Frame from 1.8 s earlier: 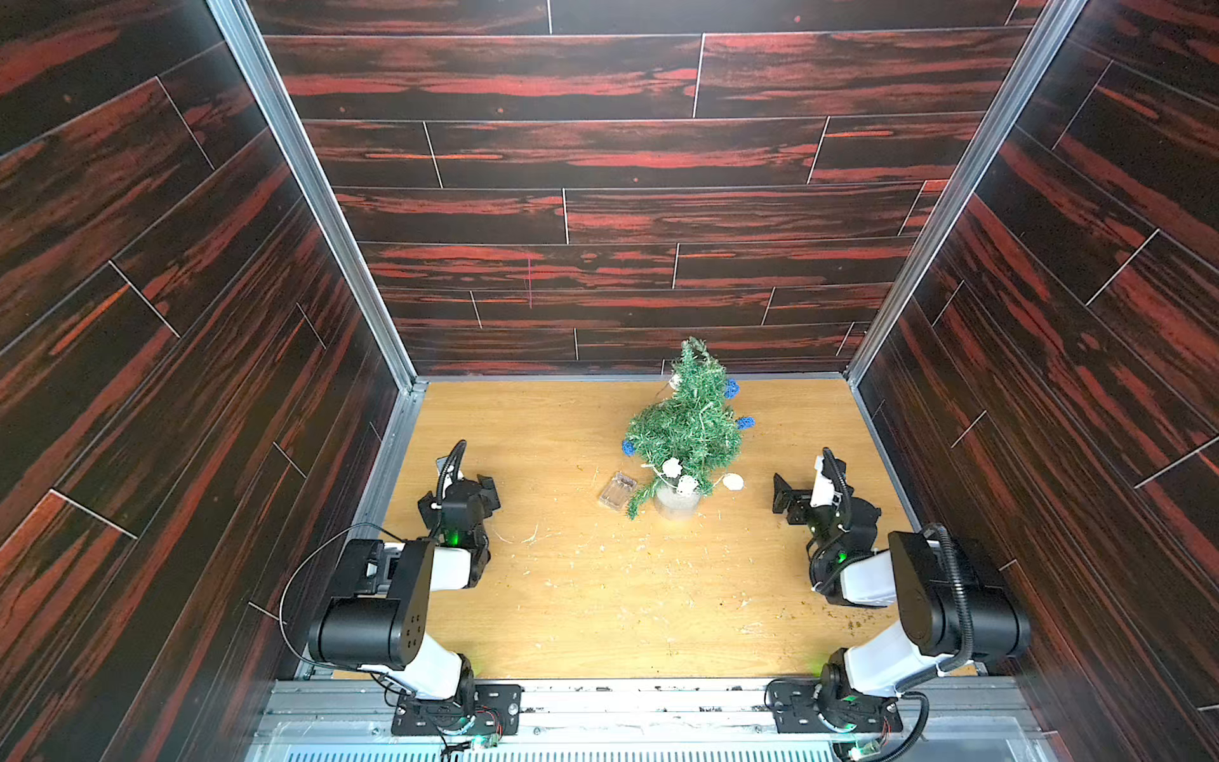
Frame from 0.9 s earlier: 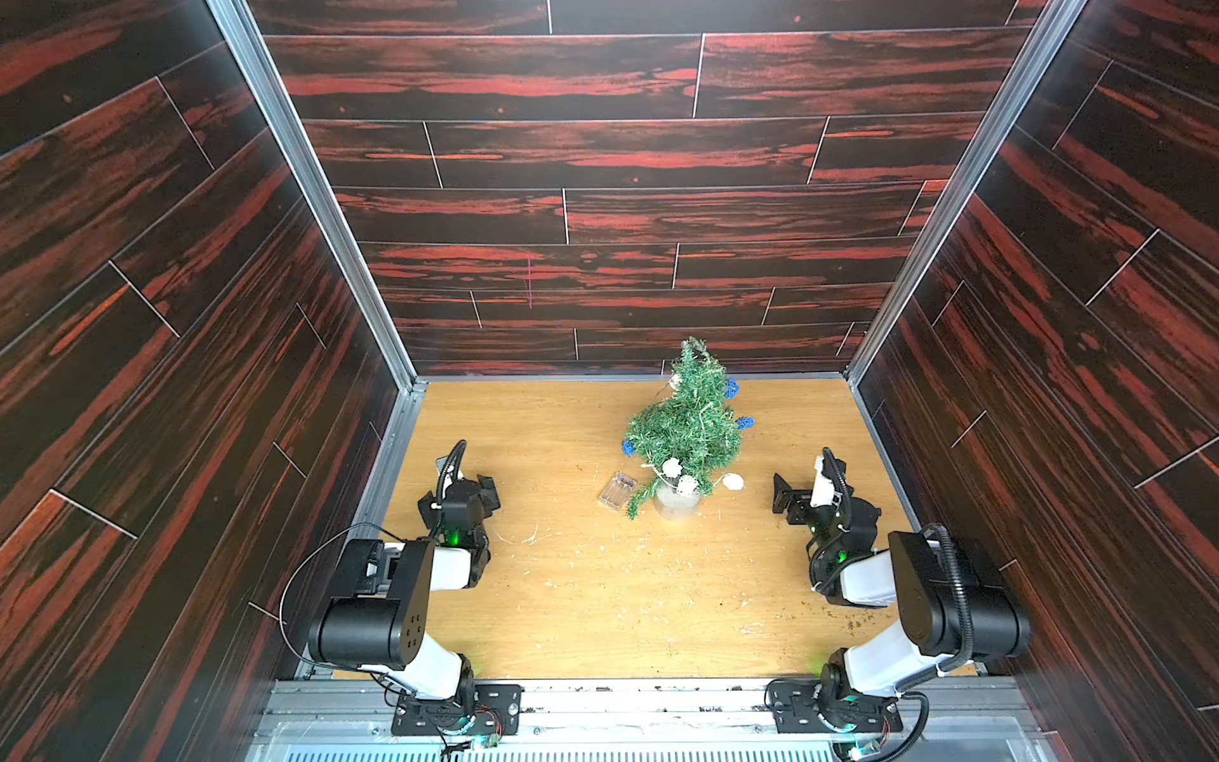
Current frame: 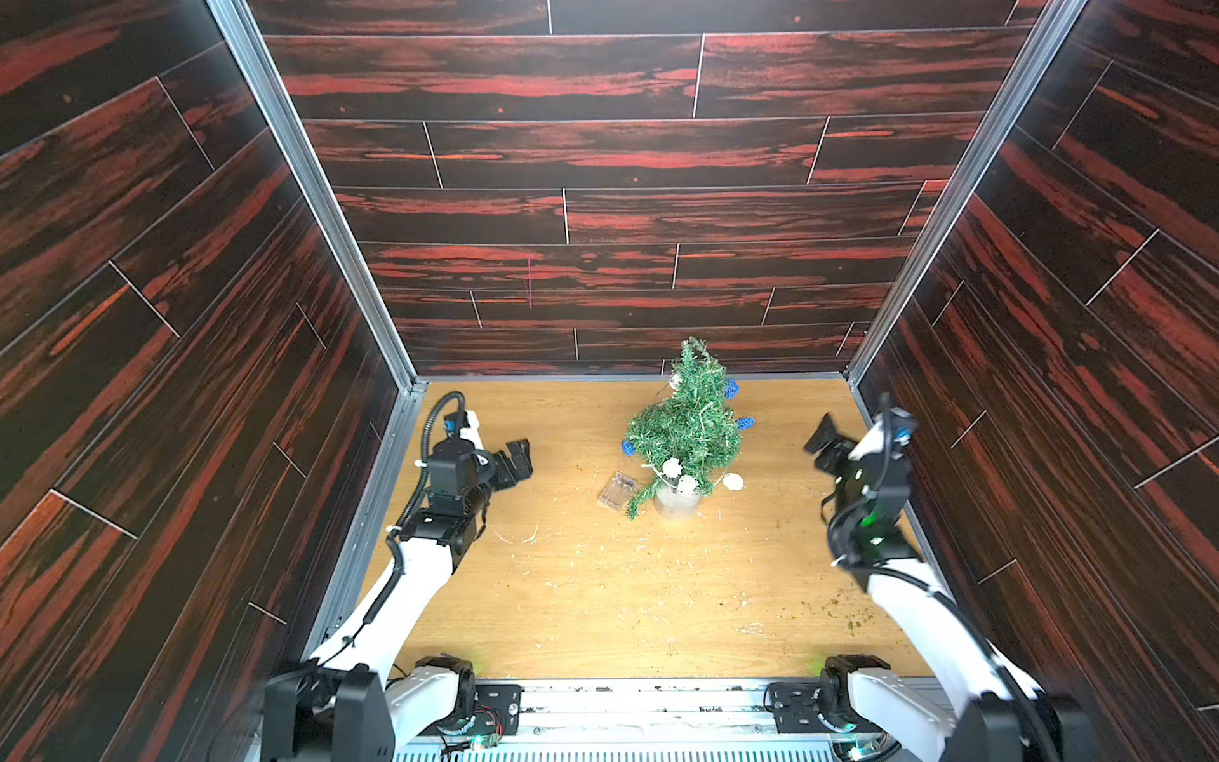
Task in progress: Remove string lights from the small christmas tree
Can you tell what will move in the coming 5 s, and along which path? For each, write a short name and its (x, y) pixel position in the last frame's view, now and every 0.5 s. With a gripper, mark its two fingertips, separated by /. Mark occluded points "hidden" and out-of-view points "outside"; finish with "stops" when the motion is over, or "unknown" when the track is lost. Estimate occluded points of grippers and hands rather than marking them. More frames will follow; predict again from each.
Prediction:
left gripper: (501, 451)/(526, 440) (518, 474)/(533, 467) (488, 493)/(507, 511) (504, 491)/(520, 508) stops
right gripper: (827, 413)/(863, 431) (804, 436)/(834, 436) (766, 471)/(798, 474) (718, 466)/(744, 465) (702, 453)/(715, 451) (714, 434)/(720, 432) (699, 413)/(704, 410) (660, 409)/(666, 405) (691, 463)/(697, 459) (678, 437)/(683, 433) (611, 412)/(617, 408)

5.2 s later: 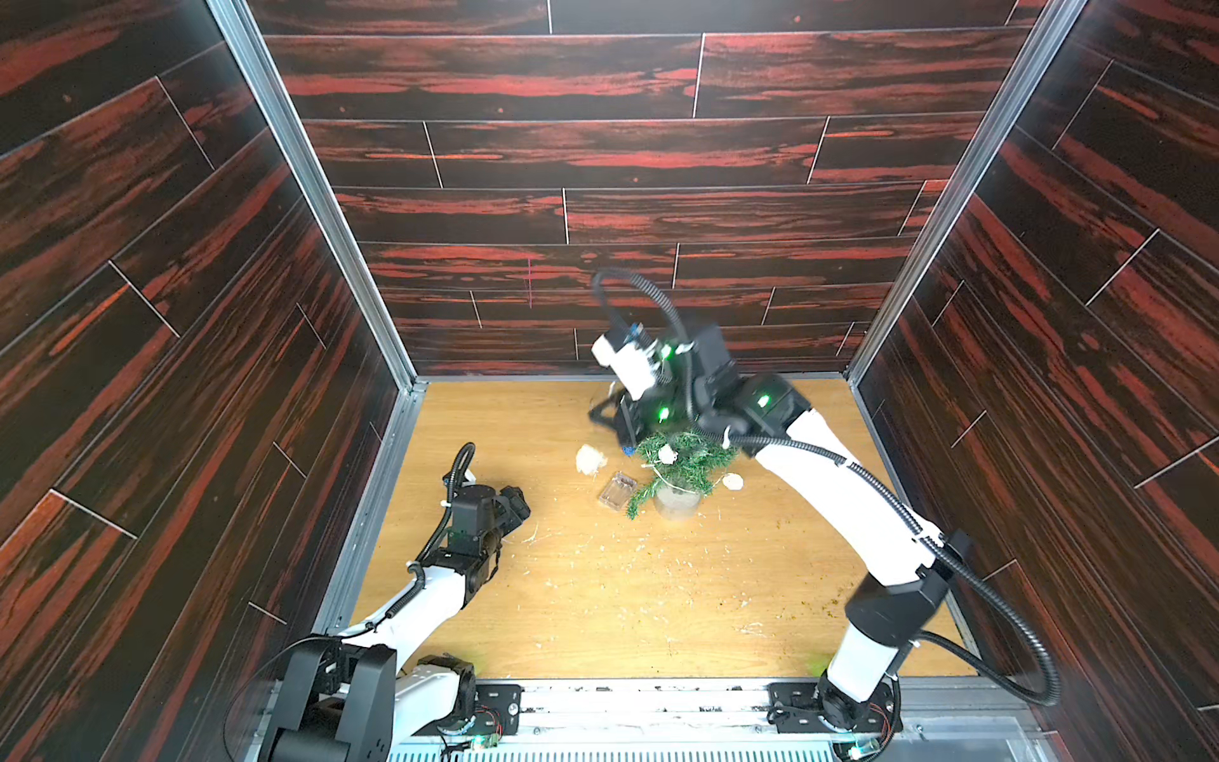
string lights with blue and white balls: (661, 442) (682, 450) (705, 441) (702, 418) (688, 404) (674, 404) stops
left gripper: (512, 488)/(528, 505) (512, 488)/(528, 505) (512, 488)/(528, 505) (512, 488)/(528, 505) (512, 488)/(528, 505) (527, 454)/(539, 472) (568, 345)/(576, 361) (638, 328)/(649, 337) (670, 318)/(682, 326) (667, 318)/(672, 324) (645, 311)/(650, 317)
right gripper: (589, 415)/(594, 411) (733, 452)/(739, 448) (837, 401)/(842, 397) (814, 293)/(820, 287) (722, 244)/(728, 238) (675, 242)/(681, 236) (671, 243)/(677, 237) (663, 248)/(668, 242) (648, 261)/(653, 255) (644, 269)/(649, 263) (638, 281)/(652, 266)

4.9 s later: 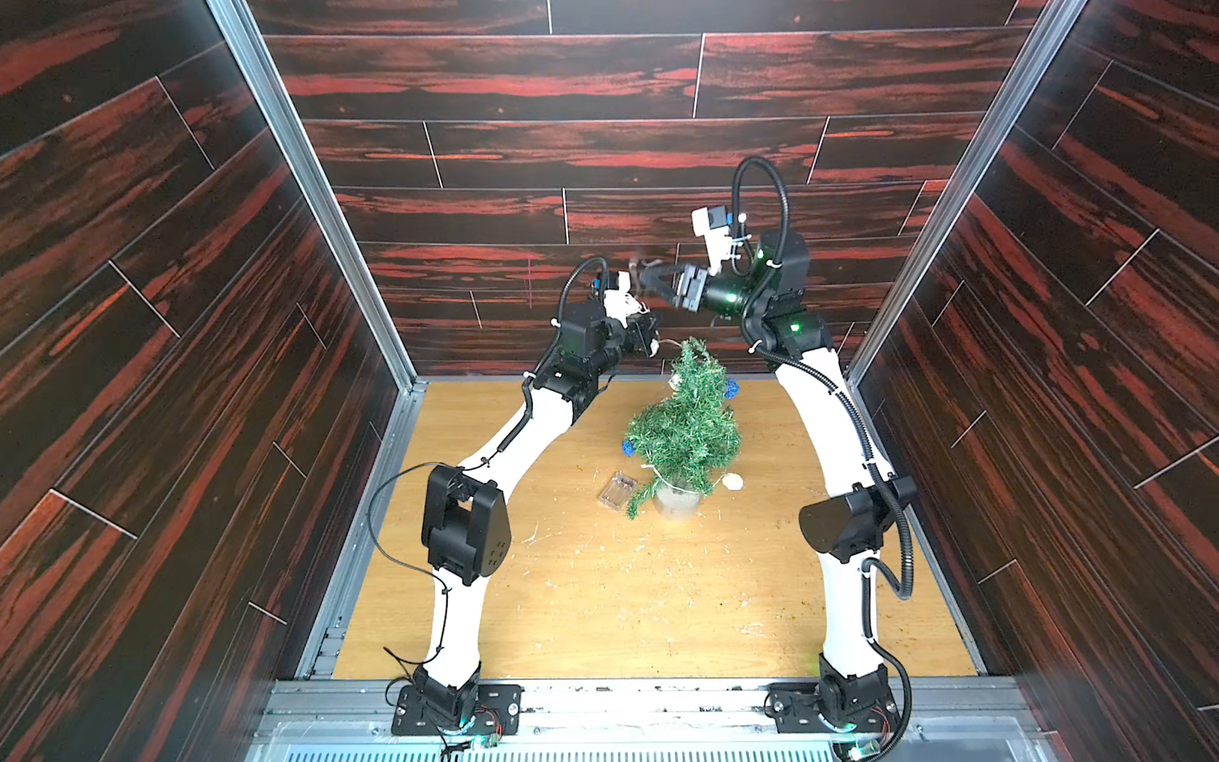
string lights with blue and white balls: (667, 408) (663, 406) (636, 410) (619, 415) (605, 428) (602, 450) (611, 465) (622, 472) stops
left gripper: (649, 314)/(655, 320) (625, 299)/(630, 305) (547, 291)/(552, 297) (514, 324)/(520, 330) (495, 306)/(501, 312) (496, 354)/(502, 359) (526, 412)/(531, 418) (554, 449)/(560, 455) stops
right gripper: (630, 278)/(642, 261) (670, 293)/(691, 284) (712, 331)/(729, 324) (739, 339)/(754, 330) (744, 357)/(759, 349) (751, 398)/(766, 392) (743, 462)/(758, 456) (722, 510)/(737, 505) (706, 515)/(717, 512) (695, 514)/(705, 511) (690, 499)/(696, 497)

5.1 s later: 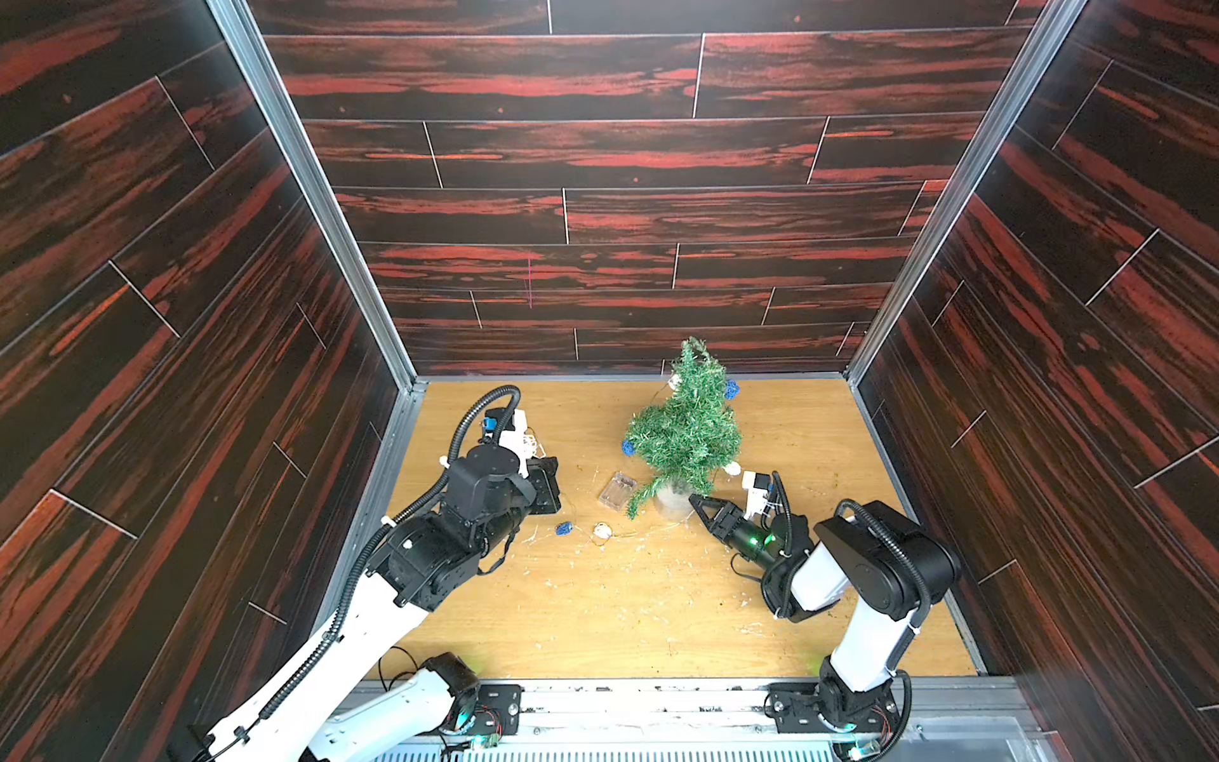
string lights with blue and white balls: (625, 478) (627, 476) (638, 480) (643, 468) (648, 454) (652, 428) (665, 386) (670, 358) (676, 353) (672, 327) (658, 320)
left gripper: (552, 457)/(558, 463) (549, 453)/(554, 459) (552, 446)/(558, 451) (558, 443)/(564, 448) (564, 433)/(570, 439) (564, 378)/(570, 384) (567, 299)/(573, 307) (576, 237)/(584, 245) (586, 227)/(593, 235) (536, 190)/(544, 196) (496, 198)/(503, 203)
right gripper: (689, 497)/(695, 495) (701, 512)/(707, 511) (728, 476)/(733, 472) (758, 459)/(764, 455) (788, 435)/(794, 431) (813, 369)/(819, 363) (830, 306)/(836, 300) (842, 284)/(848, 278) (855, 263)/(861, 257) (855, 204)/(862, 199) (804, 190)/(811, 184)

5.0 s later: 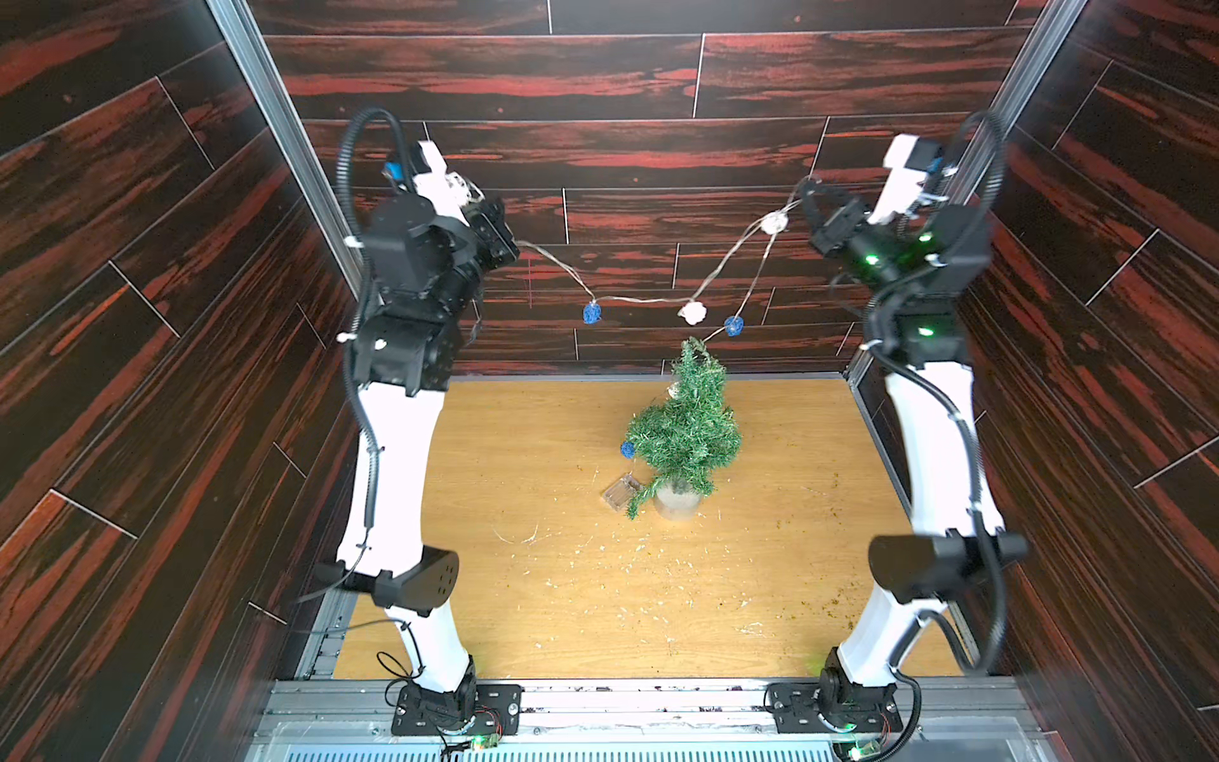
string lights with blue and white balls: (657, 320) (629, 356) (632, 366) (635, 370) (640, 371) (629, 381) (575, 391) (562, 431) (553, 475) (549, 499) (561, 512)
left gripper: (493, 200)/(501, 206) (528, 290)/(535, 297) (590, 284)/(609, 295) (626, 288)/(645, 293) (646, 277)/(661, 285) (627, 287)/(634, 293) (533, 296)/(539, 301) (510, 347)/(515, 353) (509, 409)/(514, 414) (516, 453)/(522, 460) (546, 477)/(553, 483)
right gripper: (798, 190)/(806, 185) (699, 204)/(707, 198) (667, 223)/(672, 217) (656, 229)/(662, 224) (650, 237)/(657, 230) (652, 258)/(665, 245) (685, 264)/(703, 252) (747, 352)/(766, 345) (766, 451)/(783, 446) (740, 489)/(755, 483) (739, 490)/(755, 485)

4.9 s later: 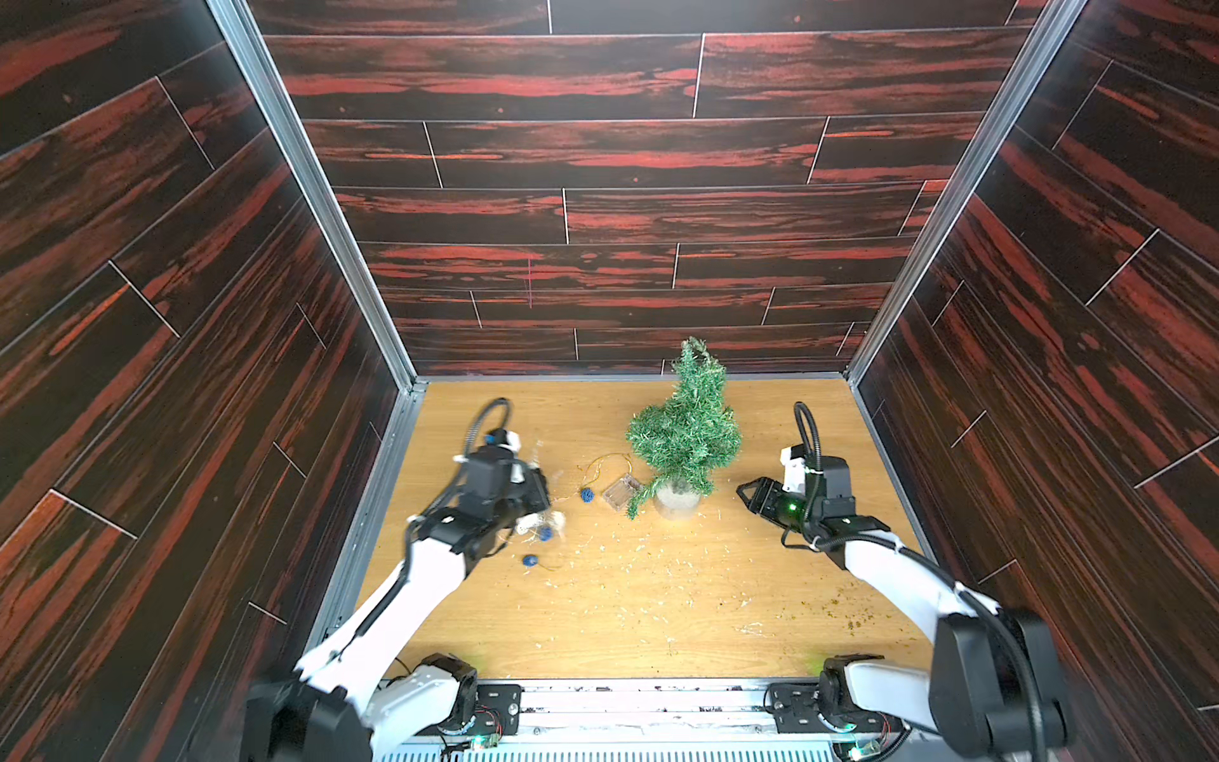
string lights with blue and white balls: (560, 512) (565, 512) (570, 508) (573, 502) (576, 501) (556, 519) (526, 525) (512, 483) (521, 489) (526, 502) (522, 503)
left gripper: (539, 478)/(545, 486) (566, 474)/(575, 475) (588, 468)/(598, 465) (602, 468)/(615, 465) (608, 471)/(617, 469) (571, 484)/(579, 482) (524, 479)/(531, 475) (511, 444)/(519, 440) (517, 460)/(524, 457) (513, 483)/(529, 476) (499, 484)/(526, 472)

